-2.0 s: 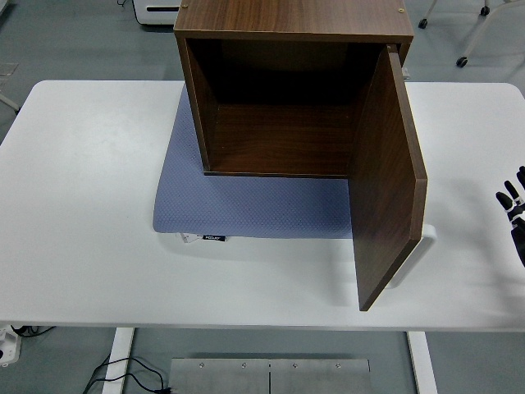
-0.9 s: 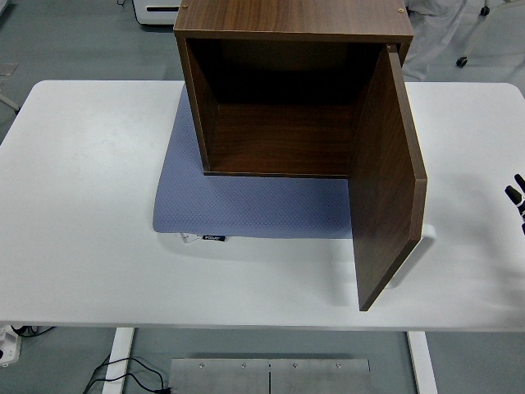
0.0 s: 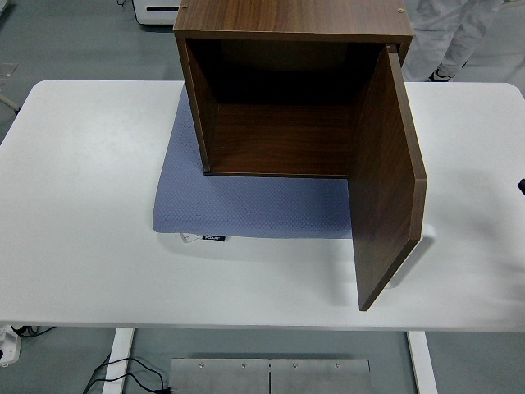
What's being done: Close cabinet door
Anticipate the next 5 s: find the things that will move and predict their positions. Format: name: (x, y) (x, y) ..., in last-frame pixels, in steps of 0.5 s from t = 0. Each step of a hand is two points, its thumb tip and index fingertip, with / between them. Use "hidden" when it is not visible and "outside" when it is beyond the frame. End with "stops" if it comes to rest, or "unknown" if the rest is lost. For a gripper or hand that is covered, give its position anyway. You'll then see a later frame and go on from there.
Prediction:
black and white robot hand: (519, 183)/(523, 160) (523, 182)/(523, 160) outside outside outside outside outside (506, 303)/(496, 235) (477, 312)/(466, 239) (446, 320)/(439, 245) (412, 319)/(413, 243)

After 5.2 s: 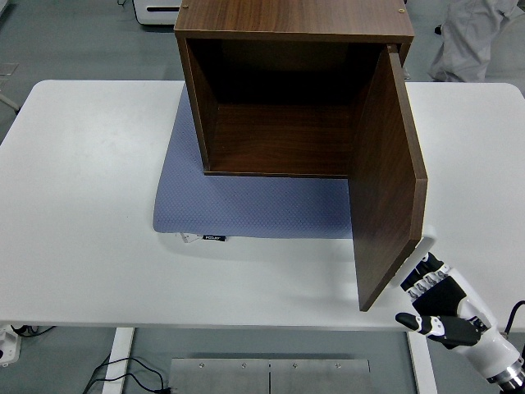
brown wooden cabinet door: (386, 181) (362, 177) (345, 171) (331, 165) (319, 158) (310, 150) (300, 140) (294, 131) (292, 126) (291, 121) (289, 112)
black and white robot hand: (397, 317)/(402, 240) (364, 303)/(368, 228) (345, 292)/(346, 213) (327, 280)/(329, 202) (312, 269)/(319, 194) (296, 260)/(305, 188) (276, 251)/(286, 180) (270, 229)/(285, 166) (251, 228)/(264, 161) (253, 217)/(262, 156) (268, 192)/(280, 140)

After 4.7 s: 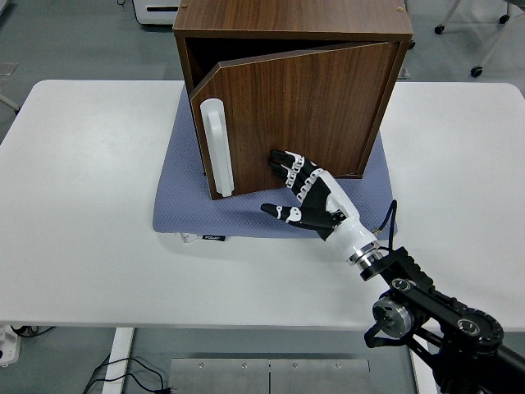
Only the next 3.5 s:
brown wooden cabinet door: (290, 118) (288, 108) stops
black and white robot hand: (262, 207)/(272, 152) (272, 183)/(285, 132) (273, 167)/(286, 116) (296, 200)/(303, 129) (357, 212)/(365, 144) (417, 198)/(433, 135) (460, 162)/(484, 111) (469, 171)/(493, 125)

